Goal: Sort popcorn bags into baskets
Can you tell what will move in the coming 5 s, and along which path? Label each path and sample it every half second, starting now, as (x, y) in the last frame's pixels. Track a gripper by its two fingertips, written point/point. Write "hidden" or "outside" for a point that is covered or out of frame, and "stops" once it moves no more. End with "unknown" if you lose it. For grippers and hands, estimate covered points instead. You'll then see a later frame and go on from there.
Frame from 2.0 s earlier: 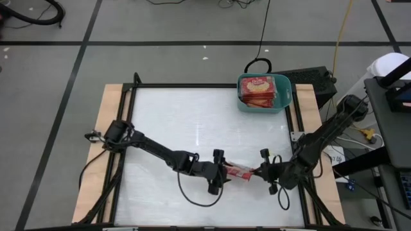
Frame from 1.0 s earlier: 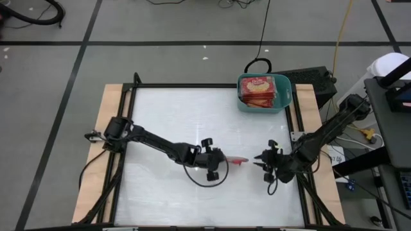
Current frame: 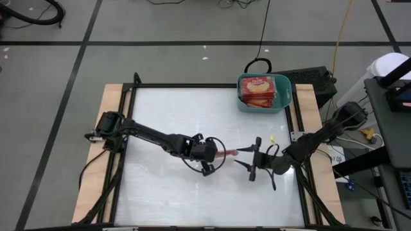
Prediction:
red popcorn bag: (222, 154) (222, 153) (223, 155) (224, 155) (232, 151) (239, 148) (237, 151) stops
robot's left gripper: (212, 154)/(213, 155) (213, 153)/(213, 154) (213, 154)/(213, 154) (213, 153)/(214, 157) (212, 142)/(216, 151) (218, 145)/(221, 152) (217, 142)/(222, 154) (227, 147)/(229, 153) (233, 150)/(234, 152) stops
robot's right gripper: (235, 159)/(237, 150) (230, 152)/(233, 143) (228, 154)/(228, 150) (229, 156)/(229, 155) (243, 150)/(243, 150) (251, 146)/(251, 145) (248, 150)/(248, 150) (247, 150)/(248, 149) (248, 150)/(248, 148) (254, 154)/(255, 148) (252, 153)/(253, 148)

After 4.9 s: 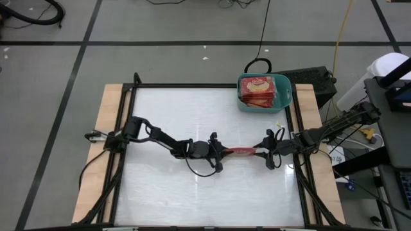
red popcorn bag: (240, 151) (239, 152) (240, 152) (244, 147) (254, 127) (260, 98) (258, 77) stops
robot's left gripper: (233, 151)/(233, 153) (233, 152)/(233, 153) (233, 150)/(234, 155) (226, 136)/(229, 147) (219, 140)/(222, 147) (223, 144)/(225, 151) (224, 147)/(226, 155) (223, 157)/(224, 165) stops
robot's right gripper: (253, 153)/(253, 148) (251, 151)/(251, 149) (251, 150)/(251, 150) (254, 145)/(254, 145) (267, 128)/(267, 128) (278, 97)/(278, 97) (271, 73)/(271, 73) (270, 65)/(270, 65) (270, 71)/(270, 71) stops

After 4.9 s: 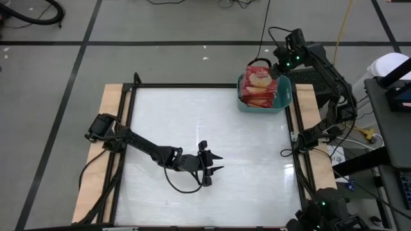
robot's left gripper: (223, 158)/(224, 166) (223, 158)/(224, 166) (223, 158)/(224, 166) (223, 154)/(225, 162) (223, 156)/(224, 164) (222, 158)/(223, 166) (223, 154)/(224, 161) (223, 155)/(224, 162) (223, 152)/(224, 159) (206, 140)/(207, 141) (195, 130)/(195, 130)
robot's right gripper: (271, 72)/(272, 71) (266, 71)/(270, 68) (263, 97)/(265, 95) (266, 99)/(267, 99) (269, 95)/(269, 95) (267, 99)/(267, 99) (266, 96)/(266, 96) (269, 93)/(269, 93) (262, 105)/(262, 104) (251, 115)/(251, 115) (249, 127)/(249, 127)

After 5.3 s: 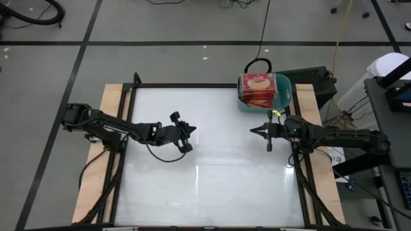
robot's left gripper: (196, 127)/(196, 127) (191, 131)/(191, 131) (178, 131)/(178, 131) (171, 131)/(171, 131) (170, 131)/(170, 132) stops
robot's right gripper: (250, 130)/(250, 130) (253, 133)/(253, 133) (257, 131)/(257, 131) (259, 133)/(259, 133) (257, 132)/(257, 132) (257, 139)/(257, 139) (258, 142)/(258, 142) (258, 143)/(258, 143) (257, 135)/(257, 135) (257, 130)/(257, 130) (256, 135)/(256, 135)

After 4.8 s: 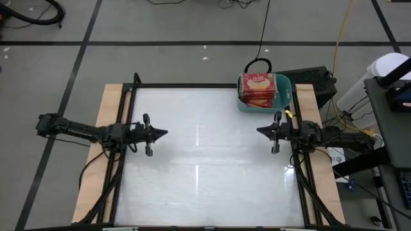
robot's left gripper: (168, 132)/(168, 132) (168, 132)/(168, 132) (167, 129)/(167, 129) (162, 133)/(162, 133) (161, 137)/(161, 137) (161, 137)/(161, 138) (161, 134)/(161, 134) stops

